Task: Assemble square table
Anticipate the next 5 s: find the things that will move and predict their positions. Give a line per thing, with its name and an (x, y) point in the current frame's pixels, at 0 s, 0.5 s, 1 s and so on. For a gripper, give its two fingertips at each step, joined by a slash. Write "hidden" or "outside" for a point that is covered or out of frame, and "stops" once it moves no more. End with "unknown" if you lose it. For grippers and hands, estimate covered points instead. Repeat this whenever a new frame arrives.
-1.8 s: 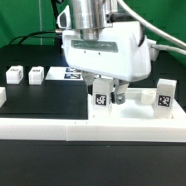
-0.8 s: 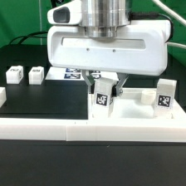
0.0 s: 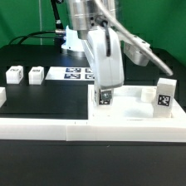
white square tabletop: (134, 108) (134, 106) (132, 104) (128, 108) stops
white table leg: (103, 97) (101, 97) (100, 96) (97, 96) stops
white table leg: (164, 98) (164, 98) (162, 99) (159, 99) stops
gripper: (103, 92)/(106, 98) (103, 92)/(101, 99) (104, 92)/(97, 98) (107, 90)/(94, 101) (108, 88)/(93, 102) (108, 88)/(93, 102) (100, 67)/(104, 76) (91, 73)/(116, 77) (83, 78)/(117, 78) (73, 93)/(106, 93) (73, 107)/(104, 107)

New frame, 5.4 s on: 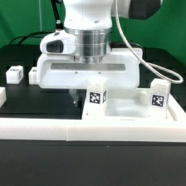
white square tabletop: (128, 108) (129, 108) (117, 105) (107, 103) (104, 101) (104, 100) (99, 98) (96, 100) (109, 101) (106, 99) (101, 98)
white table leg: (97, 96) (99, 96) (89, 95) (85, 94) (98, 93) (114, 93) (123, 89) (124, 89) (142, 89) hidden hidden
white table leg: (159, 99) (161, 98) (149, 94) (140, 90) (141, 84) (141, 79) (132, 74) hidden hidden hidden hidden
gripper: (79, 107)/(96, 107) (86, 107)/(89, 107) (86, 107)/(89, 107) (65, 107)/(68, 107) (66, 109)/(68, 108) (75, 113)/(77, 112) (89, 115)/(90, 114) (93, 119)/(93, 117) (115, 121)/(113, 120) (129, 121)/(126, 120) (137, 115)/(134, 114)

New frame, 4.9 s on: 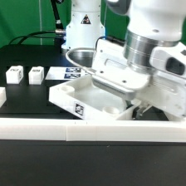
white square tabletop: (103, 98) (94, 99) (99, 107) (110, 106) (114, 107) (117, 108) (119, 108) (118, 108) (116, 108) (114, 108) (114, 108)
white table leg: hidden (83, 65) (69, 76) (78, 77) (81, 78) (85, 78) stops
gripper: (133, 117)/(130, 116) (135, 113)/(132, 112) (135, 110)/(132, 110) (142, 108)/(140, 108) (156, 111)/(153, 111) (154, 111)/(151, 110) (153, 110)/(128, 105) (154, 110)/(124, 104) (150, 80)/(119, 72) (91, 59)/(59, 46) (83, 64)/(57, 45)

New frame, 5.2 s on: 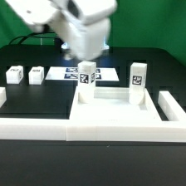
gripper: (63, 55)/(44, 35) (36, 52)/(33, 30) (26, 53)/(36, 34) (13, 58)/(37, 47) (19, 61)/(47, 58) (21, 65)/(49, 65) (26, 66)/(52, 65) (28, 67)/(54, 65) (26, 65)/(51, 61) (23, 72)/(47, 68) (27, 80)/(51, 77)

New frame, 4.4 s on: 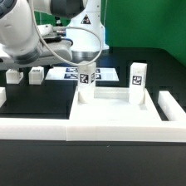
white table leg: (36, 75) (36, 75) (36, 75) (40, 75) (42, 73) (42, 60) (42, 42) (47, 26) (61, 15) (102, 22) (119, 39)
gripper: (22, 70)/(47, 67) (27, 79)/(51, 75) (28, 80)/(52, 77) (35, 79)/(46, 78) (36, 80)/(47, 78) (34, 54)/(46, 51) (35, 53)/(47, 51) (46, 6)/(61, 3) (53, 16)/(68, 14) (104, 9)/(121, 8) (97, 13)/(114, 12)

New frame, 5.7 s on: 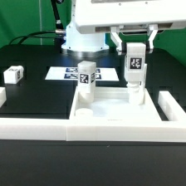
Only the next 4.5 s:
white square tabletop: (114, 108) (114, 108) (114, 108) (114, 108) (117, 108) (119, 108) (122, 108) (125, 108) (131, 108) (132, 108)
white table leg: (138, 78) (138, 78) (138, 78) (138, 78) (139, 79) (141, 79) (142, 79) (144, 79) (149, 78) (149, 78)
white table leg: (87, 78) (87, 78) (87, 78) (87, 78) (88, 78) (90, 78) (91, 78) (93, 78) (99, 77) (99, 77)
white table leg: (135, 66) (138, 73) (148, 88) (150, 89) (152, 91) (155, 93) (157, 95) (160, 96) (166, 96) (166, 96)
gripper: (126, 53)/(143, 53) (134, 62)/(150, 61) (140, 75)/(157, 74) (142, 76)/(159, 76) (138, 79)/(155, 78) (141, 84)/(158, 84) (149, 86)/(166, 86) (156, 87)/(173, 86) (159, 87)/(176, 87) (149, 90)/(184, 88)

